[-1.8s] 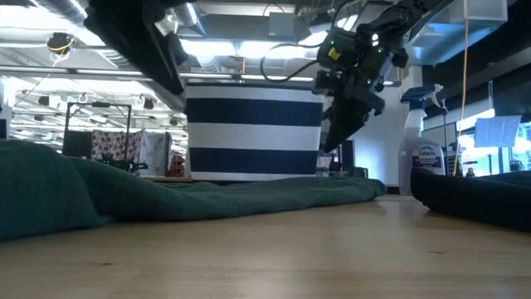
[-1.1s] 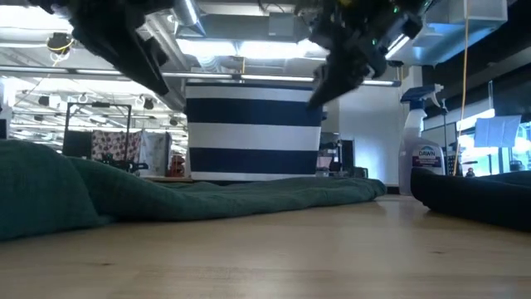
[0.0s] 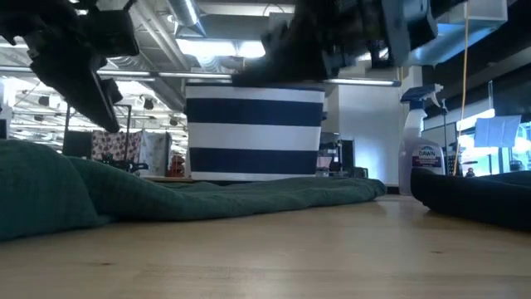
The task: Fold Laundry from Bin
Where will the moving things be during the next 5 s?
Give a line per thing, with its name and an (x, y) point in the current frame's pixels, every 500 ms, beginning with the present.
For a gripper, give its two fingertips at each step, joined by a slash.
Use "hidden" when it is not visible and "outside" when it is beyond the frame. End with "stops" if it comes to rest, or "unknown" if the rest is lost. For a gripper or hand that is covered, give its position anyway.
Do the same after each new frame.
dark green cloth garment: (158, 195) (158, 195) (154, 197) (141, 202) (138, 204) (137, 205) (136, 206) (132, 205) (127, 199) (124, 195) (124, 195)
robot's left gripper: (115, 131)/(107, 123) (83, 183)/(72, 178) (73, 208)/(58, 202) (120, 201)/(109, 197) (168, 158)/(160, 149) (150, 121)/(127, 103) outside outside outside (34, 61)/(33, 60) outside
robot's right gripper: (235, 84)/(235, 84) (284, 177)/(284, 177) (311, 192)/(311, 192) (321, 190)/(322, 190) (309, 161)/(309, 161) (300, 155)/(300, 155) (306, 186)/(306, 186) (312, 202)/(312, 202) (316, 203)/(316, 203) (306, 168)/(307, 168) (265, 79)/(265, 79)

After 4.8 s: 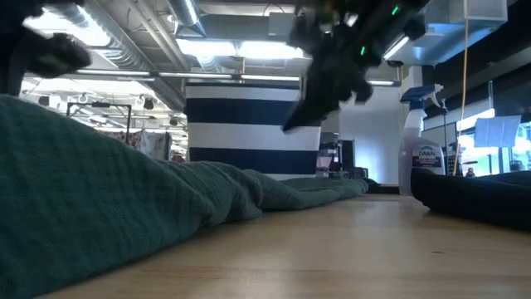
dark green cloth garment: (124, 195) (124, 195) (124, 195) (124, 195) (124, 195) (124, 190) (123, 185) (128, 173) (134, 166) (129, 184) (129, 191)
robot's left gripper: outside outside outside outside (30, 199)/(30, 199) (89, 173)/(89, 173) (78, 183)/(77, 183) (51, 123)/(50, 123) outside outside outside
robot's right gripper: (284, 130)/(284, 130) (255, 13)/(254, 14) (181, 93)/(161, 56) (196, 231)/(160, 145) (202, 259)/(168, 171) (173, 234)/(158, 164) (161, 212)/(156, 188) (185, 157)/(185, 155) (178, 100)/(178, 99) (238, 178)/(222, 150) (269, 174)/(232, 113)

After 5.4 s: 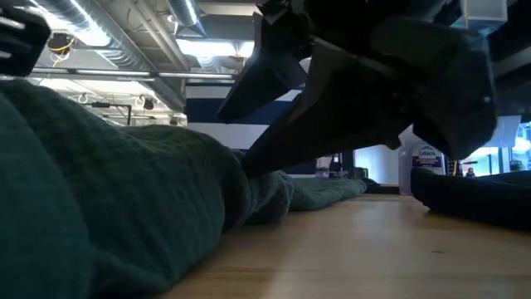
dark green cloth garment: (129, 191) (129, 191) (129, 190) (128, 187) (127, 182) (126, 176) (135, 144) (180, 114) (225, 104) (242, 103) (239, 100)
robot's left gripper: outside outside (46, 183)/outside (51, 145)/outside (27, 164)/outside (36, 159)/(35, 160) (123, 42)/(123, 42) (195, 1)/(195, 1) outside outside outside
robot's right gripper: (248, 169)/(228, 120) (236, 164)/(225, 120) (231, 164)/(225, 123) (231, 164)/(225, 124) (231, 158)/(227, 118) (251, 139)/(238, 89) (263, 80)/(243, 22) (238, 62)/(238, 10) (251, 64)/(260, 11) (256, 84)/(269, 29) (249, 75)/(269, 26)

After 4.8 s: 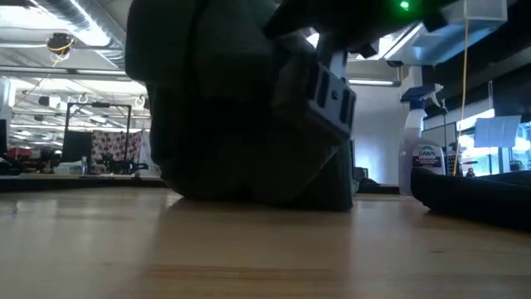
dark green cloth garment: (245, 101) (230, 97) (215, 92) (201, 94) (197, 100) (232, 112) (250, 127) (257, 140) (247, 140) (248, 137) (247, 144)
robot's left gripper: outside outside (188, 20)/(188, 20) outside outside outside outside (150, 36)/(149, 36) (180, 70)/(180, 70) (207, 43)/(207, 43) (229, 66)/(229, 66)
robot's right gripper: (256, 85)/(272, 33) (234, 48)/(255, 13) outside outside outside outside outside (387, 109)/(387, 109) (382, 92)/(383, 92) (352, 62)/(352, 62) (354, 85)/(354, 85)

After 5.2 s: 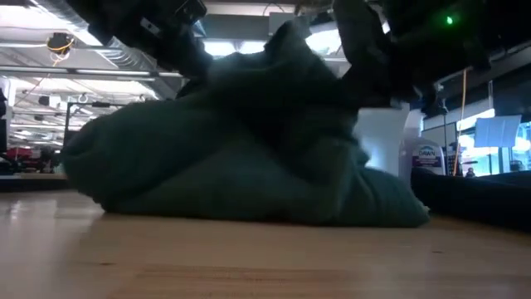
dark green cloth garment: (242, 148) (246, 149) (271, 159) (277, 172) (272, 181) (272, 181) (272, 181) (272, 181) (272, 181) (262, 184) (246, 188)
robot's left gripper: (224, 73)/(224, 73) (226, 80)/(226, 80) (238, 107)/(238, 107) (253, 140)/(253, 140) (244, 149)/(245, 151) (247, 128)/(249, 130) (267, 105)/(263, 105) (267, 132)/(262, 131) (268, 129)/(266, 127) (262, 175)/(262, 178) (216, 220)/(210, 220)
robot's right gripper: (336, 114)/(336, 114) (318, 83)/(318, 83) (333, 121)/(333, 121) (344, 157)/(345, 158) (350, 167)/(356, 170) (333, 129)/(337, 133) (309, 119)/(312, 122) (301, 107)/(300, 107) (291, 140)/(285, 137) (292, 145)/(285, 140) (292, 144)/(285, 141)

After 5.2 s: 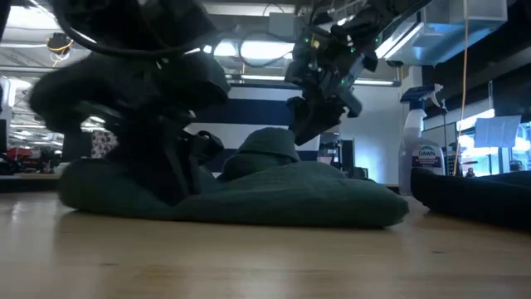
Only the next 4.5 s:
dark green cloth garment: (239, 189) (222, 190) (206, 191) (199, 191) (184, 194) (169, 193) (161, 191) stops
robot's left gripper: (175, 237)/(167, 237) (126, 224)/(114, 224) (104, 226)/(91, 226) (103, 226)/(90, 227) (63, 232)/(47, 234) (10, 216)/outside (32, 208)/(13, 210) (76, 141)/(62, 140) (148, 89)/(139, 87) (182, 137)/(179, 138)
robot's right gripper: (296, 143)/(286, 142) (289, 120)/(274, 118) (284, 132)/(269, 132) (285, 143)/(278, 144) (302, 135)/(302, 136) (303, 136)/(303, 136) (290, 126)/(284, 130) (282, 91)/(273, 96) (241, 99)/(241, 100) (258, 157)/(258, 157)

